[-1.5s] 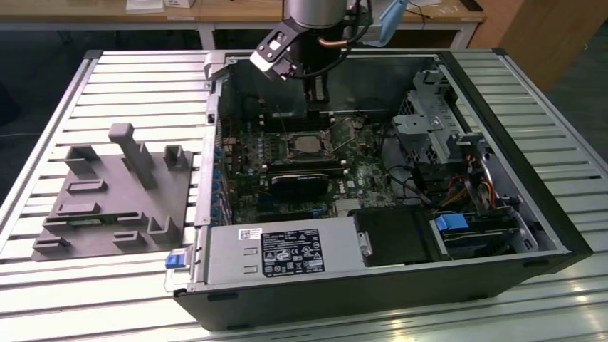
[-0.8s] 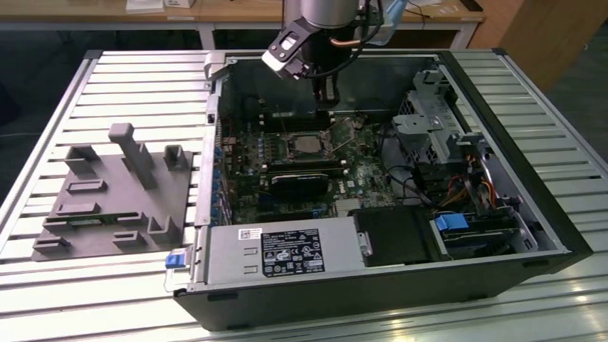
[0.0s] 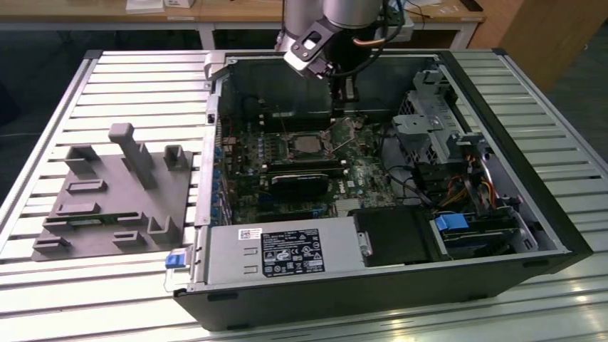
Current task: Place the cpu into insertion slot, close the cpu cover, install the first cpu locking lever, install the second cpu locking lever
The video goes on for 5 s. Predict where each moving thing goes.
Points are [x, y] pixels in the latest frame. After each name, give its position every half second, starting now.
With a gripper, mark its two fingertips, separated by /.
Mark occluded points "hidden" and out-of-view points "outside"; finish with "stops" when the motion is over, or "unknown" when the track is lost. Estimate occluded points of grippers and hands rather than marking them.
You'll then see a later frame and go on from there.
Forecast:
gripper: [336, 121]/[336, 121] [344, 121]/[344, 121] [353, 120]/[353, 120] [358, 121]/[358, 120] [361, 122]/[361, 122] [363, 124]/[363, 124] [365, 127]/[365, 127] [365, 130]/[365, 130] [364, 133]/[364, 133] stops

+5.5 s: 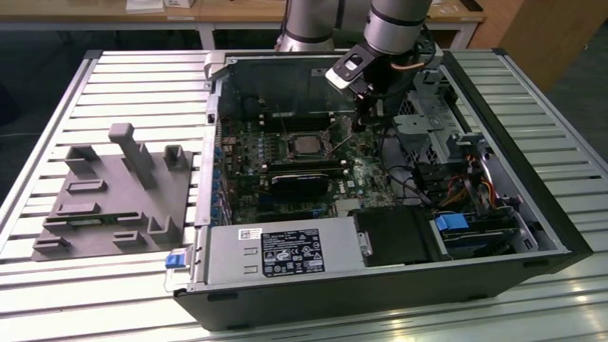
metal CPU socket cover: [339, 133] [337, 132] [334, 131] [331, 131] [326, 132] [322, 132] [318, 135] [315, 138] [311, 141] [308, 144] [308, 144]
gripper: [358, 134]/[358, 134] [357, 134]/[357, 134] [350, 134]/[350, 134] [343, 135]/[343, 134] [337, 135]/[337, 135] [333, 135]/[333, 135] [331, 135]/[331, 135] [327, 135]/[327, 135] [322, 136]/[322, 136] [318, 138]/[318, 138] [313, 140]/[313, 140]

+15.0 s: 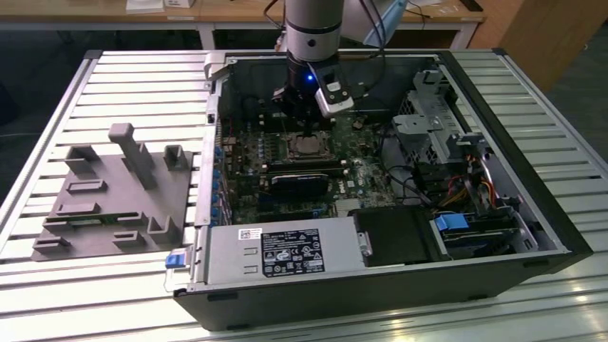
gripper: [309, 138]/[309, 138] [309, 134]/[309, 134] [309, 133]/[309, 133] [309, 133]/[309, 133] [309, 133]/[309, 133] [306, 133]/[306, 133] [300, 134]/[299, 134] [293, 134]/[292, 134] [286, 134]/[286, 134] stops

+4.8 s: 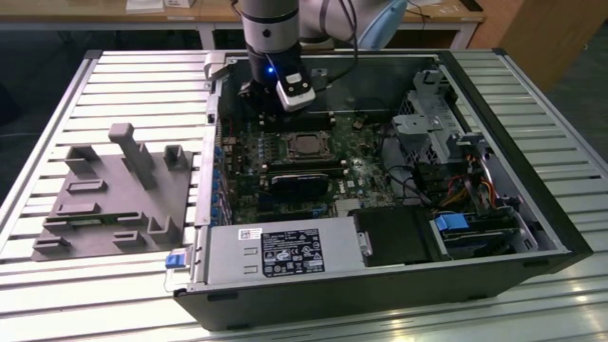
gripper: [283, 134]/[283, 134] [283, 131]/[283, 131] [283, 128]/[283, 128] [281, 128]/[280, 128] [277, 127]/[277, 127] [274, 124]/[274, 124] [273, 121]/[273, 121] [272, 116]/[272, 116] [274, 116]/[274, 116] [281, 116]/[281, 116] [292, 115]/[292, 115]

